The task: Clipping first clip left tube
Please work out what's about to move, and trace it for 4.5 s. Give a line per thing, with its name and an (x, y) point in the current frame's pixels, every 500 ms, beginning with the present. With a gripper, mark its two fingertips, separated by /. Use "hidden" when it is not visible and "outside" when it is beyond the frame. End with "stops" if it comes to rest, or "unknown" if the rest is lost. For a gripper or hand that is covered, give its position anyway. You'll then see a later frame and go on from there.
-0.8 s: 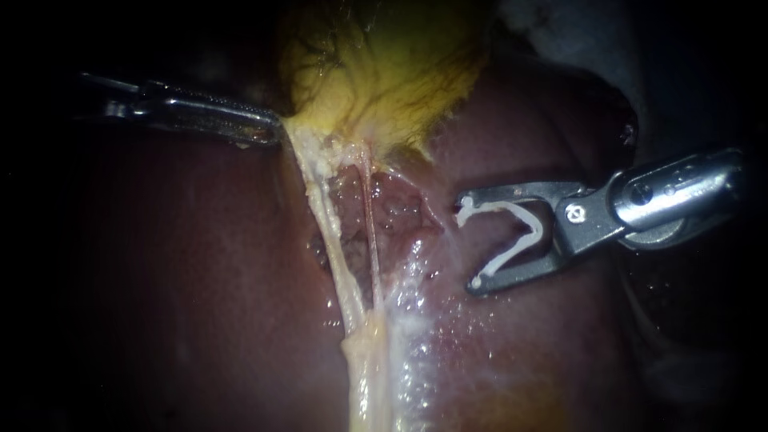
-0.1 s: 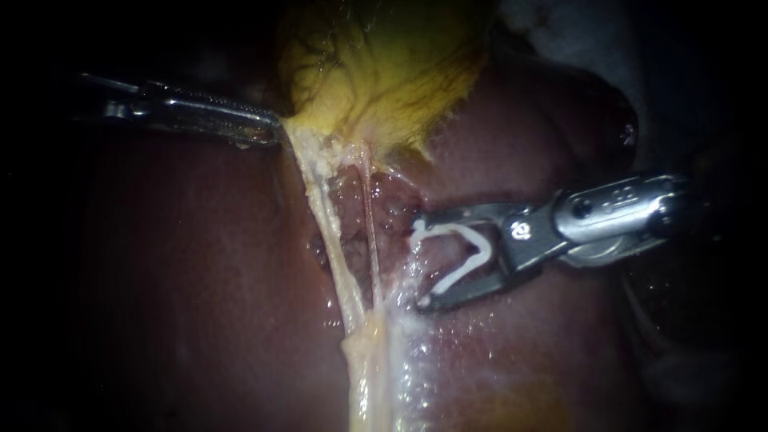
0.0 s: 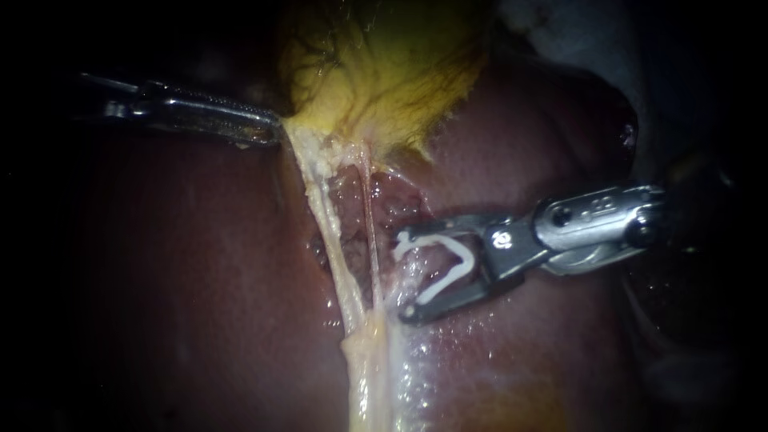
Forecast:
white surgical clip: (438, 268) (399, 276) (382, 279) (368, 284) (353, 297) (344, 312) (340, 321) (340, 327) stops
right gripper: (397, 233)/(402, 317) (365, 247)/(368, 321) (350, 256)/(355, 320) (335, 268)/(344, 323) (318, 285)/(333, 337) (306, 301)/(328, 355) (300, 312)/(326, 367) (298, 319)/(325, 374) (295, 326)/(311, 364) (292, 332)/(296, 352)

